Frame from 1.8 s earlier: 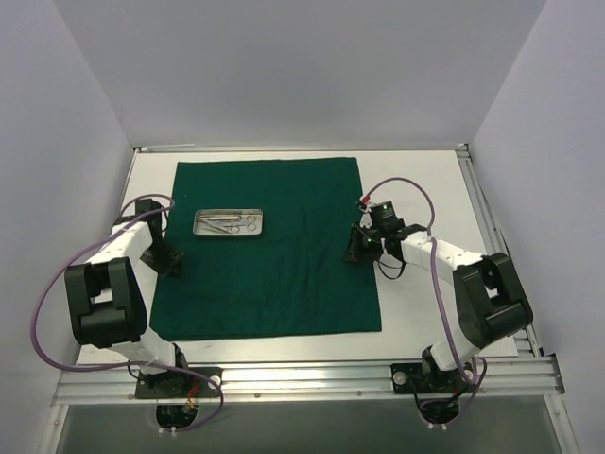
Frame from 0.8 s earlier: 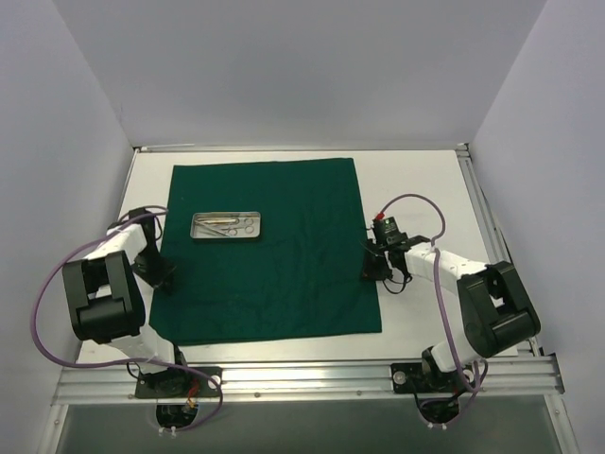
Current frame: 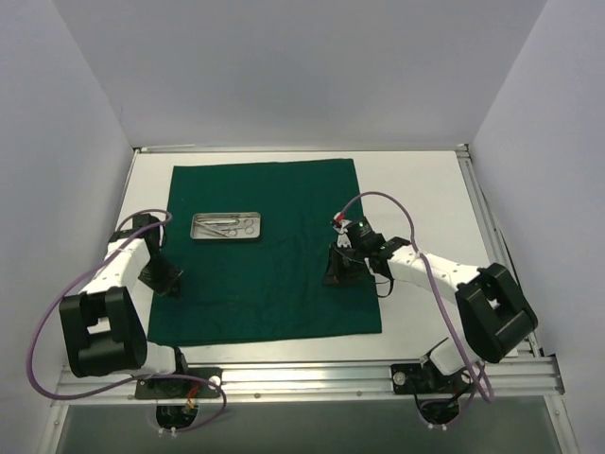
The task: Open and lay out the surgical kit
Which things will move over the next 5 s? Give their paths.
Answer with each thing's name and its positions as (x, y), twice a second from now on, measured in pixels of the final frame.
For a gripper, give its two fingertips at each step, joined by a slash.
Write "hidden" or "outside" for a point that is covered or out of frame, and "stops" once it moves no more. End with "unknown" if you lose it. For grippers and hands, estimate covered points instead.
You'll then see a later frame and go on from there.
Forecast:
robot's left gripper: (177, 297)/(177, 297) (178, 310)/(178, 310) (168, 309)/(168, 309) (154, 253)/(154, 253) (168, 211)/(168, 211) (182, 189)/(182, 189) (182, 190)/(182, 190) (180, 191)/(180, 191) (173, 184)/(179, 179) (164, 167)/(173, 159) (178, 200)/(186, 194)
robot's right gripper: (324, 283)/(324, 283) (334, 295)/(334, 295) (349, 299)/(349, 299) (325, 226)/(325, 226) (326, 207)/(326, 207) (328, 180)/(328, 180) (336, 177)/(336, 177) (362, 173)/(362, 173) (356, 170)/(357, 170) (302, 156)/(332, 150) (266, 195)/(288, 184)

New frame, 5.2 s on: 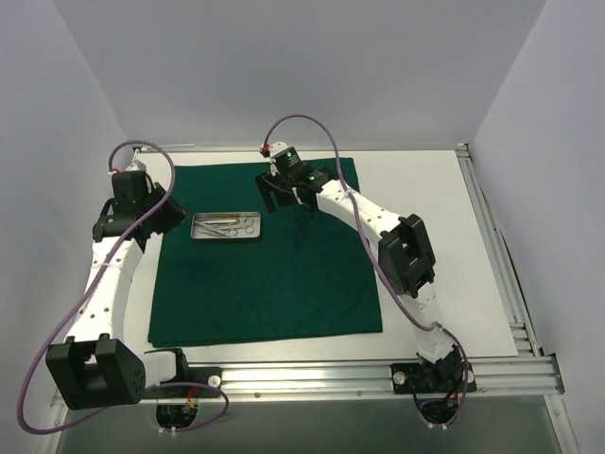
steel instrument tray: (226, 225) (226, 225) (226, 225) (226, 225) (226, 225) (226, 225) (228, 224) (228, 217) (224, 208) (208, 201) (196, 197)
steel tweezers: (213, 227) (213, 227) (213, 227) (213, 227) (213, 227) (213, 227) (215, 225) (218, 216) (217, 206) (205, 202) (194, 201)
robot's left gripper: (183, 218)/(188, 213) (206, 238)/(213, 229) (215, 227)/(219, 218) (230, 240)/(234, 229) (240, 240)/(243, 230) (239, 241)/(241, 235) (239, 241)/(239, 240) (232, 232)/(232, 232) (223, 228)/(223, 228) (195, 223)/(195, 223) (181, 210)/(181, 210)
robot's right gripper: (268, 203)/(289, 194) (293, 214)/(316, 207) (318, 215)/(344, 210) (333, 220)/(361, 216) (344, 214)/(372, 211) stops

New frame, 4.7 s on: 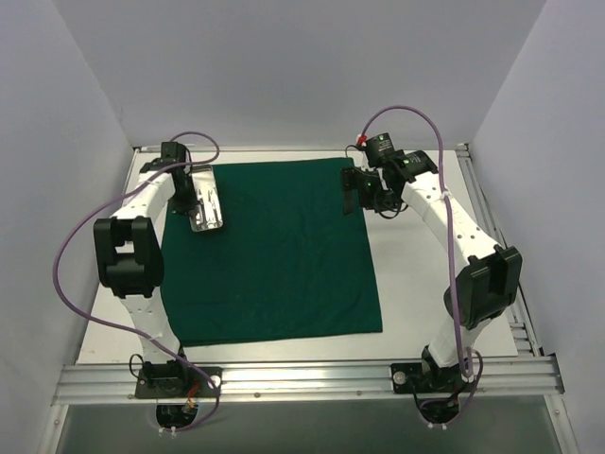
steel instrument tray: (203, 198) (192, 196) (182, 195) (185, 194) (200, 192) (200, 195) (195, 199) (190, 203) (187, 205) stops
steel tweezers: (200, 201) (191, 202) (183, 203) (186, 204) (200, 202) (199, 205) (194, 208) (190, 212) (187, 214) stops
robot's left gripper: (191, 215)/(191, 215) (168, 211)/(169, 211) (167, 209)/(167, 209) (170, 208)/(170, 208) (185, 206)/(185, 206) (190, 203)/(190, 203) (181, 208)/(181, 208) (172, 218)/(172, 218) (174, 217)/(175, 217) (169, 217)/(176, 218) (166, 212)/(173, 212)

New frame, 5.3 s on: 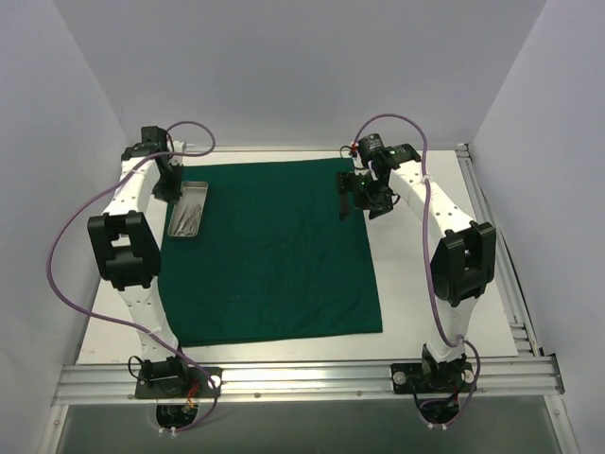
steel tweezers: (187, 217) (187, 217) (187, 217) (187, 216) (189, 216) (188, 211) (186, 205) (229, 213) (249, 218) (254, 220) (257, 226)
robot's left gripper: (172, 202)/(178, 203) (182, 207)/(191, 208) (184, 210)/(193, 212) (187, 212)/(193, 212) (189, 212)/(190, 212) (183, 204)/(185, 204) (183, 191)/(184, 190) (223, 205)/(224, 204) (242, 211)/(243, 210) (247, 214)/(248, 213) (250, 218)/(251, 217)
robot's right gripper: (342, 218)/(368, 217) (342, 218)/(368, 217) (344, 217)/(370, 217) (345, 218)/(371, 217) (345, 218)/(371, 217) (344, 218)/(370, 217) (338, 215)/(364, 214) (303, 220)/(327, 215) (260, 239)/(280, 229) (263, 243)/(278, 234) (260, 247)/(272, 240)

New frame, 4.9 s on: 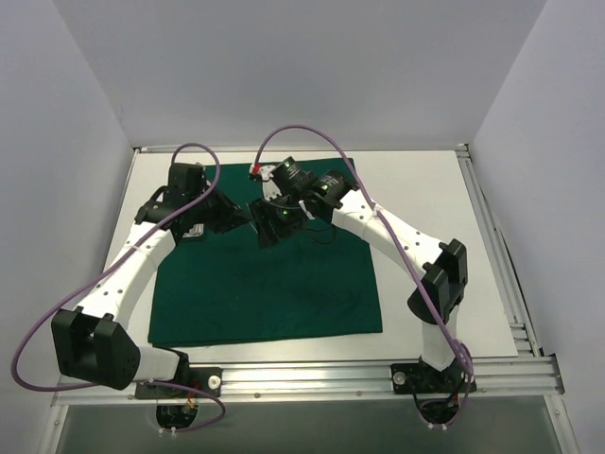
steel tweezers: (257, 226) (258, 228) (259, 228) (262, 235) (266, 242) (264, 263) (296, 277) (337, 294) (357, 301) stops
robot's left gripper: (249, 218)/(250, 217) (252, 220)/(252, 219) (250, 222)/(254, 217) (230, 221)/(236, 215) (212, 224)/(219, 219) (204, 229)/(212, 224) (206, 234)/(214, 229) (208, 235)/(216, 230) stops
robot's right gripper: (261, 245)/(273, 238) (262, 248)/(268, 245) (265, 248)/(265, 248) (266, 251)/(266, 251) (276, 260)/(276, 260) (273, 280)/(273, 279) (303, 292)/(304, 292) (337, 306)/(338, 306) (351, 308)/(352, 307) (352, 309)/(353, 309) (350, 312)/(355, 311)

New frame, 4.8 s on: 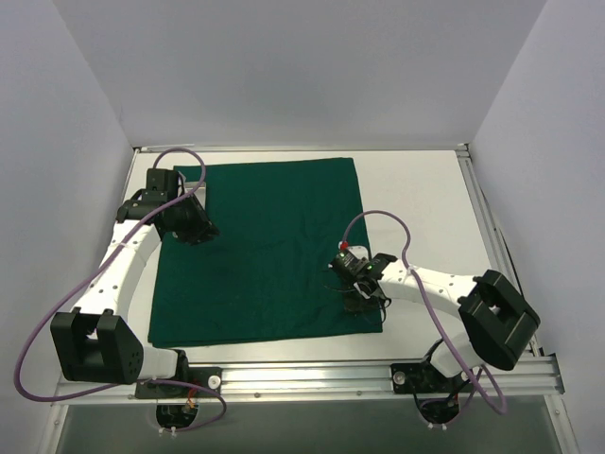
steel tweezers: (357, 305) (352, 301) (347, 297) stops
robot's left gripper: (212, 237)/(219, 232) (213, 237)/(220, 232) (214, 238)/(221, 233) (216, 236)/(222, 231) (215, 235)/(221, 230) (216, 235)/(222, 231) (216, 235)/(223, 230) (215, 233)/(222, 228) (194, 208)/(203, 205) (188, 205)/(194, 204) (178, 215)/(188, 214)
robot's right gripper: (351, 311)/(354, 311) (348, 310)/(355, 309) (338, 289)/(350, 288) (338, 273)/(338, 273) (337, 277)/(337, 277) (337, 277)/(337, 277) (341, 277)/(341, 277) (338, 269)/(339, 269) (327, 229)/(359, 223) (353, 212)/(371, 210) (356, 212)/(374, 211)

